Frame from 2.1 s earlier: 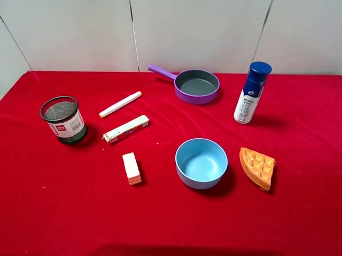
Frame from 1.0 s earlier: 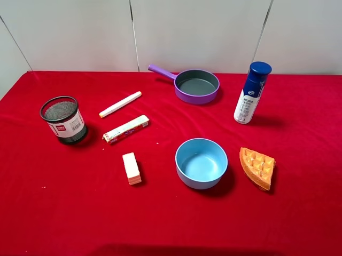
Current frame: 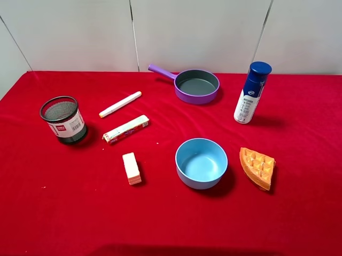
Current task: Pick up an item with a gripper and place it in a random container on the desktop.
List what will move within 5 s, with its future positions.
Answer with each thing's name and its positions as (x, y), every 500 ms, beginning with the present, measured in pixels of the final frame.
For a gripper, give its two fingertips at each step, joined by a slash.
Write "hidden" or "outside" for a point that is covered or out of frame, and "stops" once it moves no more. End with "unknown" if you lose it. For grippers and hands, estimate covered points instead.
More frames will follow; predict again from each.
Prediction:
black robot gripper: outside outside (322, 144)/(341, 142) (302, 149)/(334, 145) (285, 152)/(317, 147) (271, 154)/(300, 150) (255, 164)/(283, 159) (250, 167)/(277, 160) (245, 171)/(271, 162) (244, 176)/(270, 165) (245, 180)/(270, 167)

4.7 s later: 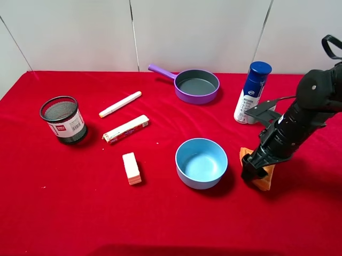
orange waffle wedge: (258, 168) (258, 168) (258, 168) (259, 168) (264, 166) (272, 167) (278, 160) (282, 149) (278, 139) (248, 136) (219, 133)
black robot gripper: (245, 179)/(270, 167) (245, 180)/(270, 168) (247, 180)/(268, 169) (249, 179)/(268, 170) (253, 177)/(273, 168) (259, 178)/(281, 168) (263, 170)/(288, 161) (264, 157)/(293, 150) (257, 147)/(290, 140) (228, 143)/(259, 137) (198, 139)/(229, 133)

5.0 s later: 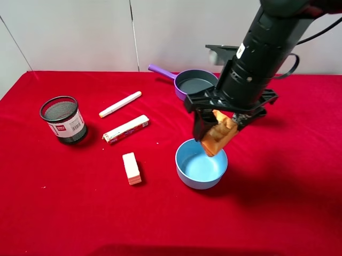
orange waffle wedge: (219, 133) (213, 138) (207, 143) (204, 148) (201, 154) (198, 161) stops
black robot gripper: (198, 139)/(229, 133) (192, 144)/(223, 139) (187, 148)/(218, 144) (184, 152)/(217, 147) (185, 154)/(222, 148) (185, 157)/(228, 149) (190, 145)/(234, 137) (195, 133)/(240, 124) (199, 120)/(246, 112) (245, 129)/(283, 124) (293, 139)/(322, 137)

